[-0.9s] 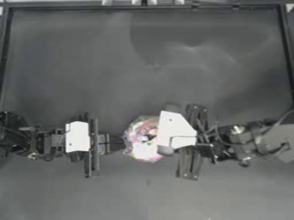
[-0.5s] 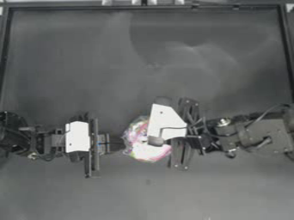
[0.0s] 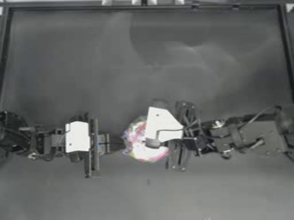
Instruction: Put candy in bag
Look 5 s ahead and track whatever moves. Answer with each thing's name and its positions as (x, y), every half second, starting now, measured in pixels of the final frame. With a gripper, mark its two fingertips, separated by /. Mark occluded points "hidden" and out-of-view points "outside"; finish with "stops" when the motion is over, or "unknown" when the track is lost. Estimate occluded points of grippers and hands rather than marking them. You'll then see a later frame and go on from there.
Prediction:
left gripper: (132, 142)/(132, 144) (132, 142)/(132, 144) (132, 142)/(132, 144) (131, 141)/(131, 143) (127, 138)/(127, 141) (122, 136)/(122, 138) (118, 133)/(118, 136) (118, 128)/(119, 142) (119, 123)/(120, 149) (109, 117)/(109, 145) (93, 113)/(92, 142)
right gripper: (147, 135)/(147, 139) (150, 129)/(147, 144) (152, 126)/(149, 145) (157, 123)/(154, 145) (161, 123)/(157, 146) (165, 122)/(161, 147) (169, 122)/(164, 148) (171, 121)/(166, 148) (173, 120)/(168, 147) (186, 111)/(182, 141) (199, 106)/(195, 136)

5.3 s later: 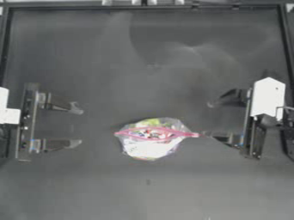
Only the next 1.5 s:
left gripper: (84, 112)/(82, 141) (75, 109)/(73, 138) (70, 107)/(68, 136) (65, 105)/(63, 135)
right gripper: (208, 105)/(203, 134) (214, 104)/(210, 133) (216, 105)/(213, 133) (217, 104)/(214, 132)

